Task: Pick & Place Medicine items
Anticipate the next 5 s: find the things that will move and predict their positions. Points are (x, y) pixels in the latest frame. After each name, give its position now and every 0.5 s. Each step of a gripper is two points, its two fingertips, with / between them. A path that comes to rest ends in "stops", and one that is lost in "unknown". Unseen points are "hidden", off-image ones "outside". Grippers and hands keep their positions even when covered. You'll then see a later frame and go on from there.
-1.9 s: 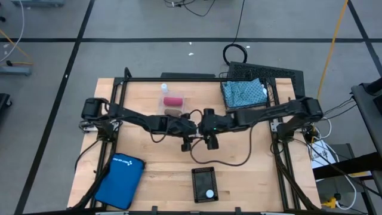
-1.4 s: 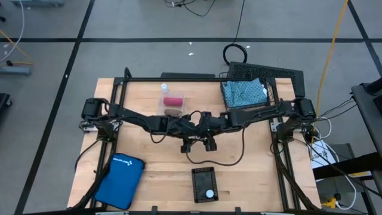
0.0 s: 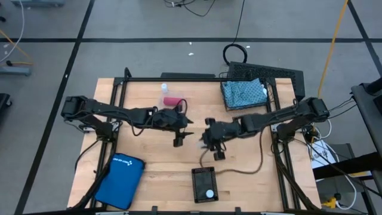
small bottle with grey-white cap: (202, 145) (205, 168) (207, 177) (207, 177) hidden hidden (208, 177) stops
robot's left gripper: (193, 123)/(193, 133) (189, 112)/(190, 120) (191, 111)/(192, 118) (190, 110)/(192, 119) (190, 111)/(192, 118) (190, 111)/(192, 118) (190, 110)/(192, 119) (187, 107)/(189, 114) (167, 84)/(176, 90) (153, 79)/(163, 83) (161, 84)/(169, 87)
robot's right gripper: (201, 147)/(200, 141) (207, 170)/(205, 164) (210, 182)/(208, 176) (208, 177)/(206, 172) (209, 178)/(206, 174) (209, 179)/(205, 173) (209, 179)/(205, 172) (212, 173)/(208, 165) (212, 146)/(211, 139) (215, 132)/(215, 125) (216, 131)/(216, 124)

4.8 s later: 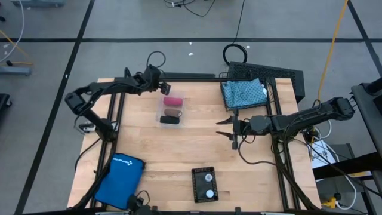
small white medicine bottle: hidden hidden hidden (162, 80) (175, 105) (190, 134) (201, 139) stops
robot's left gripper: (158, 82)/(166, 86) (163, 85)/(171, 88) (163, 86)/(168, 88) (161, 80)/(165, 82) (177, 99)/(179, 104) (194, 131)/(195, 137) (201, 136)/(202, 142) (202, 137)/(202, 144) (203, 135)/(204, 141) (199, 132)/(198, 138) (172, 119)/(171, 125)
robot's right gripper: (216, 131)/(216, 124) (216, 131)/(216, 124) (216, 131)/(216, 124) (216, 131)/(216, 124) (215, 131)/(216, 124) (215, 130)/(216, 123) (215, 130)/(216, 123) (215, 130)/(216, 123) (215, 130)/(216, 123) (215, 130)/(216, 123) (208, 134)/(210, 126)

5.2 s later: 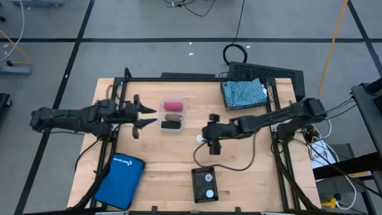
small white medicine bottle: (199, 139) hidden hidden hidden hidden (198, 173) hidden hidden hidden (199, 176) (199, 176)
robot's left gripper: (158, 112)/(158, 120) (154, 113)/(154, 122) (154, 111)/(154, 118) (154, 111)/(154, 117) (153, 110)/(154, 118) (152, 106)/(154, 113) stops
robot's right gripper: (202, 139)/(203, 131) (198, 143)/(199, 134) (198, 143)/(198, 135) (198, 142)/(198, 137) (196, 147)/(195, 141) (198, 170)/(196, 164) (200, 180)/(197, 175) (200, 180)/(197, 175) (201, 180)/(198, 175) (201, 180)/(197, 173) (211, 172)/(208, 163)

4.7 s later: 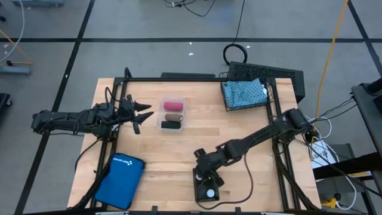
robot's left gripper: (152, 106)/(154, 112) (151, 110)/(152, 117) (147, 111)/(149, 118) (149, 113)/(151, 119) stops
robot's right gripper: (201, 180)/(197, 172) (222, 167)/(218, 158) (241, 138)/(239, 129) (249, 130)/(248, 121) (244, 131)/(244, 123) (241, 124)/(242, 116) (238, 126)/(239, 119) stops

